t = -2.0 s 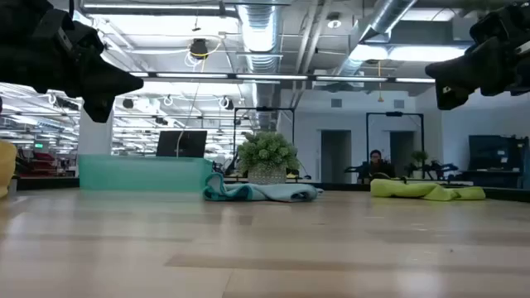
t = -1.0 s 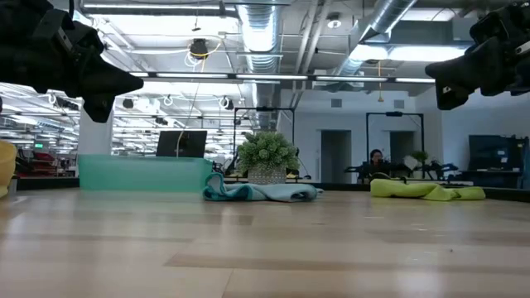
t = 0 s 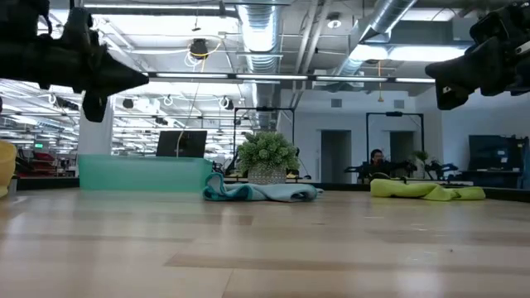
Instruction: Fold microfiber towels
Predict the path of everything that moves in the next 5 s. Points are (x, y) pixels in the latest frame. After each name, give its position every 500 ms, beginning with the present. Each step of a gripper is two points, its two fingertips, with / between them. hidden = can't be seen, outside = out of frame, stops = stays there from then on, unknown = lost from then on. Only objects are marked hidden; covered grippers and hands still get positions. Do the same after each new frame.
light blue towel with teal trim: (260, 191) (260, 191) (260, 191) (260, 191) (260, 191) (259, 191) (268, 176) (293, 144) (343, 175) (345, 206) (343, 211)
robot's left gripper: (149, 79)/(149, 79) (186, 77)/(186, 77) (263, 143)/(269, 141) (252, 172)/(259, 172) (248, 188)/(255, 188) (250, 189)/(253, 189) (264, 155)/(264, 155) (324, 29)/(324, 29) (360, 129)/(360, 129) (381, 131)/(391, 117) (335, 173)/(328, 178)

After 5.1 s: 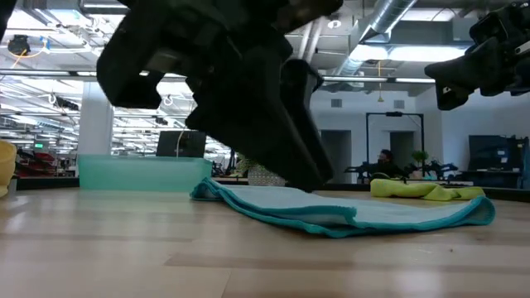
light blue towel with teal trim: (343, 211) (348, 197) (354, 182) (365, 164) (439, 114) (374, 105) (290, 121) (241, 143) (205, 153) (212, 149) (219, 145)
robot's left gripper: (331, 176)/(318, 186) (351, 210)/(336, 231) (358, 207)/(357, 209) (387, 18)/(387, 18) outside outside outside (179, 18)/(179, 18) (180, 18)/(180, 18) (188, 9)/(188, 9) (193, 2)/(192, 2)
robot's right gripper: (428, 71)/(425, 73) (428, 72)/(425, 74) (428, 74)/(425, 76) (428, 74)/(425, 76) (428, 74)/(425, 76) (426, 49)/(424, 49) (444, 22)/(440, 26) (435, 89)/(426, 95) (377, 138)/(354, 142) (359, 185)/(334, 181) (388, 166)/(386, 165)

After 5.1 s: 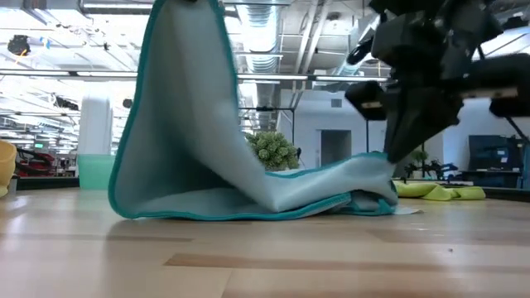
light blue towel with teal trim: (219, 145) (298, 108) (291, 126) (276, 171) (281, 195) (290, 203) (300, 205) (305, 201) (310, 195) (285, 213) (272, 223)
robot's left gripper: outside outside outside outside (189, 96)/(189, 96) (174, 90)/(174, 90) (162, 136)/(162, 136) (135, 75)/(134, 76) (105, 138)/(104, 138) (84, 143)/(54, 152) (156, 122)/(147, 124)
robot's right gripper: (392, 159)/(390, 159) (439, 18)/(438, 18) outside (404, 74)/(404, 74) (389, 157)/(389, 157) (434, 154)/(434, 154) (528, 135)/(527, 135) (519, 109)/(516, 110) outside outside outside

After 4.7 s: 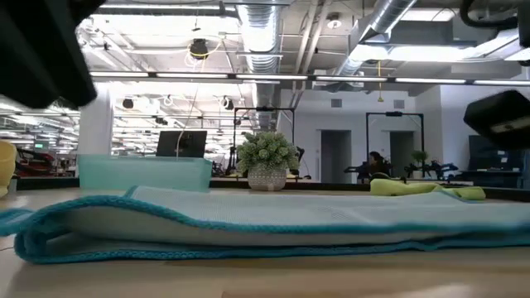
light blue towel with teal trim: (273, 223) (272, 223) (267, 214) (271, 223) (269, 222) (269, 222) (279, 218) (290, 214) (289, 215) (290, 212) (277, 210)
robot's left gripper: (86, 98)/(50, 101) (155, 198)/(153, 199) (62, 227)/(62, 227) (116, 193)/(116, 193) (146, 179)/(146, 179) (171, 164)/(150, 175) (146, 153)/(91, 174) (137, 175)/(46, 206) (149, 238)/outside (157, 200)/(126, 223) (174, 168)/(158, 176)
robot's right gripper: outside outside outside outside/(491, 207) outside/(505, 156) outside outside (474, 171)/(473, 171) stops

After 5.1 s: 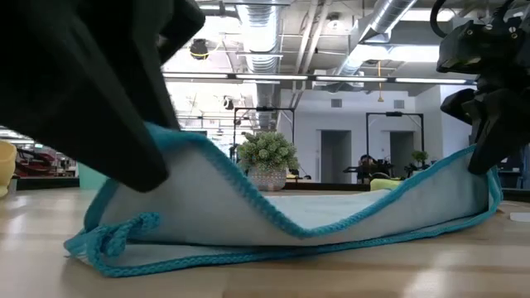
light blue towel with teal trim: (275, 209) (260, 172) (260, 181) (250, 191) (248, 193) (243, 197) (244, 198) (246, 195) (262, 178) (259, 172) (256, 173)
robot's left gripper: (184, 170)/(164, 181) (185, 62)/(185, 62) (159, 79)/(159, 79) (162, 82)/(162, 82) (161, 82)/(161, 82) (157, 89)/(157, 89) (158, 89)/(158, 89) (158, 89)/(158, 89) (174, 74)/(174, 74) (189, 60)/(190, 60) (168, 103)/(168, 103)
robot's right gripper: (475, 172)/(473, 171) (459, 140)/(458, 140) (493, 180)/(485, 180) (509, 203)/(476, 196) (520, 219)/(485, 208) (501, 183)/(487, 180) outside/(484, 192) (510, 209)/(505, 208) (386, 130)/(385, 129) (346, 117)/(346, 117) (362, 145)/(362, 145)

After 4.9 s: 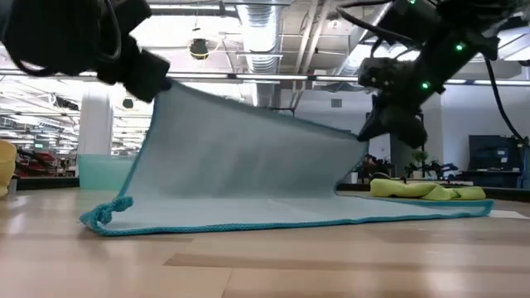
light blue towel with teal trim: (257, 171) (255, 180) (258, 181) (258, 180) (286, 187) (288, 192) (293, 185) (307, 189) (316, 194) (314, 202) (307, 205)
robot's left gripper: (167, 88)/(167, 88) (177, 100)/(177, 100) (166, 101)/(166, 101) (189, 103)/(189, 103) (219, 136)/(219, 136) (210, 145)/(210, 145) (175, 135)/(175, 135) (156, 177)/(156, 177) (132, 189)/(132, 189) (118, 199)/(118, 199) (121, 195)/(115, 199)
robot's right gripper: (361, 141)/(361, 140) (384, 152)/(384, 152) (422, 162)/(421, 161) (348, 122)/(348, 122) (361, 135)/(361, 134) (386, 151)/(386, 150) (406, 153)/(405, 153) (427, 153)/(426, 152) (462, 160)/(460, 160) (493, 199)/(487, 197) outside/(502, 190)

